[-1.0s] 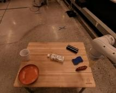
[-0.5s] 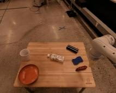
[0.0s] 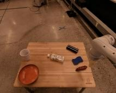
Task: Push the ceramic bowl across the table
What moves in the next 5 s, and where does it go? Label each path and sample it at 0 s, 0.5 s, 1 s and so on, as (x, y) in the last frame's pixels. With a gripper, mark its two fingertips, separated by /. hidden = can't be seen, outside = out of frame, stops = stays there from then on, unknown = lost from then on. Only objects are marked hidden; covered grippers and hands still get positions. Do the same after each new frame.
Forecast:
robot's right gripper: (88, 67)/(86, 56) (88, 67)/(86, 56) (88, 67)/(86, 56) (88, 67)/(86, 56) (88, 67)/(86, 56) (88, 67)/(86, 56) (88, 67)/(86, 56) (88, 67)/(85, 56) (76, 68)/(72, 57) (64, 67)/(59, 58) (56, 71)/(50, 62)

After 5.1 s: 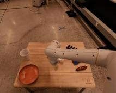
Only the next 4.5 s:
orange ceramic bowl: (29, 74) (29, 74) (29, 74) (29, 74) (29, 74) (29, 74) (33, 73) (37, 72) (40, 70) (45, 69)
robot's right gripper: (54, 71)/(49, 63) (47, 76)/(40, 68) (45, 77)/(39, 69) (45, 77)/(38, 69) (42, 77)/(35, 70) (42, 78)/(35, 71) (46, 77)/(39, 70) (49, 77)/(43, 69) (53, 75)/(46, 68) (56, 74)/(50, 67)

